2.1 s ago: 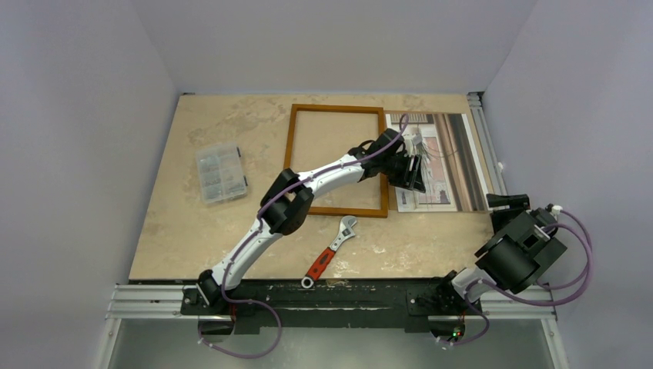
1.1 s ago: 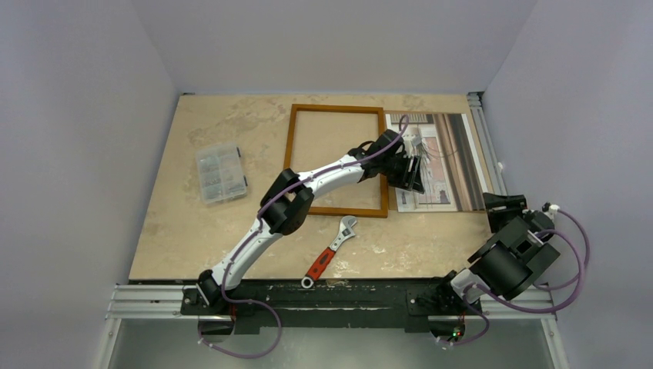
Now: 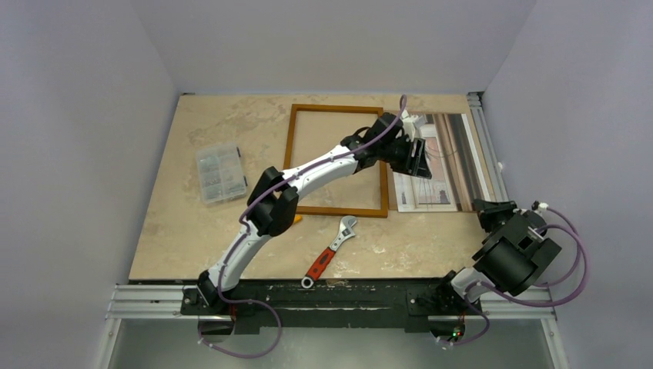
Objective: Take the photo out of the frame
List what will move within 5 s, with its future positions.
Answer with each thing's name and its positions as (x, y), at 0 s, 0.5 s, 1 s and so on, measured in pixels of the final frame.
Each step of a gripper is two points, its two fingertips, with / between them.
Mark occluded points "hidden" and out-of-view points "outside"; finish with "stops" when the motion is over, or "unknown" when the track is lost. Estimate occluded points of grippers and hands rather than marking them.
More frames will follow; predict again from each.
robot's left gripper: (419, 174)/(430, 176) (418, 177)/(429, 179) (410, 190)/(419, 191) (406, 192)/(416, 191) stops
robot's right gripper: (476, 199)/(476, 202) (477, 199)/(480, 210) (486, 202)/(489, 218) (491, 200)/(493, 213) (490, 196)/(491, 206) (488, 200)/(488, 202) (488, 202)/(488, 203) (489, 201)/(489, 204) (491, 200)/(491, 201) (496, 181)/(496, 181) (510, 167)/(510, 168)

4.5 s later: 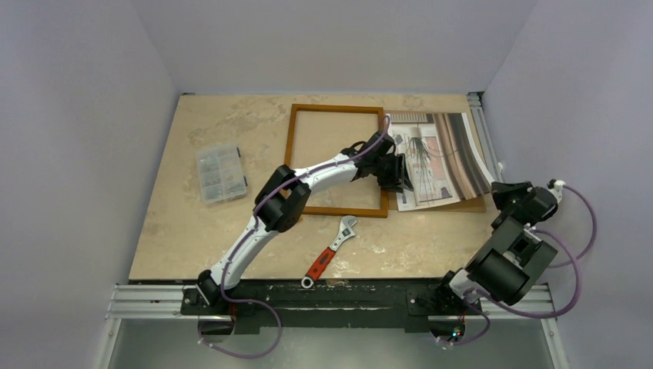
plant photo print: (437, 160) (440, 160) (438, 160) (438, 160) (436, 159) (435, 158) (435, 158) (441, 161) (455, 169) (492, 162) (505, 154)
robot's right gripper: (495, 183)/(495, 183) (509, 167)/(510, 168) (491, 188)/(496, 201) (489, 199)/(493, 212) (488, 194)/(490, 201) (487, 191)/(488, 197) (489, 192)/(489, 193) (498, 178)/(498, 179) (507, 171)/(507, 171) (530, 128)/(531, 128) (549, 94)/(550, 95)

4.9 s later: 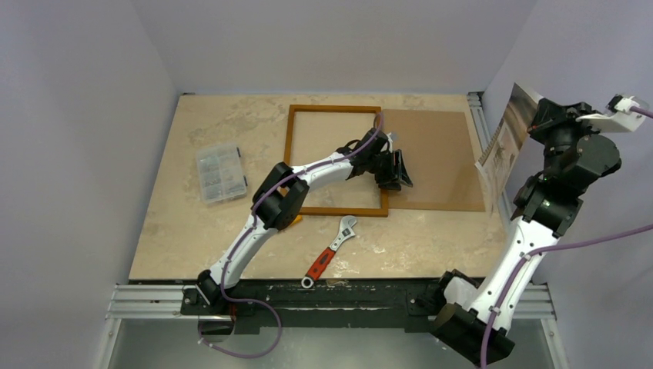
plant photo print: (507, 153) (498, 157) (480, 142) (443, 99) (433, 127) (424, 157) (415, 184) (402, 179) (400, 176) (415, 176) (434, 169)
robot's left gripper: (401, 188)/(411, 185) (399, 176)/(410, 172) (352, 130)/(362, 127) (325, 152)/(337, 153) (325, 153)/(337, 155) (329, 156)/(340, 158) (331, 158)/(342, 159) stops
robot's right gripper: (545, 100)/(546, 100) (533, 89)/(533, 89) (494, 70)/(495, 71) (492, 25)/(492, 25) (496, 112)/(497, 113) (481, 164)/(481, 165) (481, 190)/(482, 190) (456, 206)/(457, 208) (447, 213)/(447, 213) (464, 206)/(465, 206) (485, 205)/(486, 206)

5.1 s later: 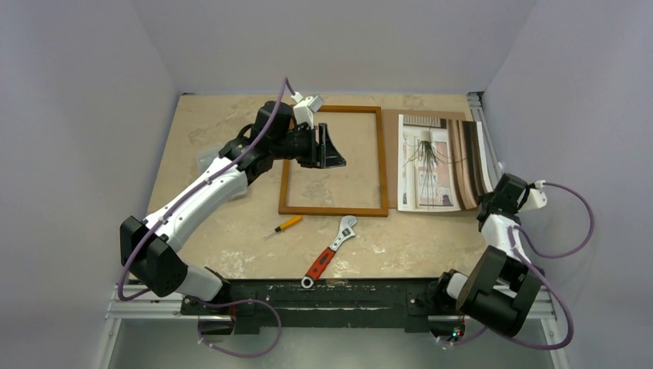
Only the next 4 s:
plant photo print: (442, 164) (437, 155) (433, 150) (431, 151) stops
robot's left gripper: (334, 161)/(345, 162) (334, 161)/(345, 162) (335, 162)/(346, 163) (336, 163)/(347, 164) (336, 163)/(347, 164) (336, 163)/(347, 164) (337, 163)/(347, 164) (319, 152)/(331, 156) (214, 127)/(236, 137)
robot's right gripper: (487, 201)/(487, 201) (479, 180)/(480, 180) (474, 176)/(474, 177) (471, 177)/(472, 177) (470, 178)/(471, 179) (474, 185)/(482, 194) (456, 178)/(471, 187) (408, 155)/(431, 160) (462, 135)/(497, 143)

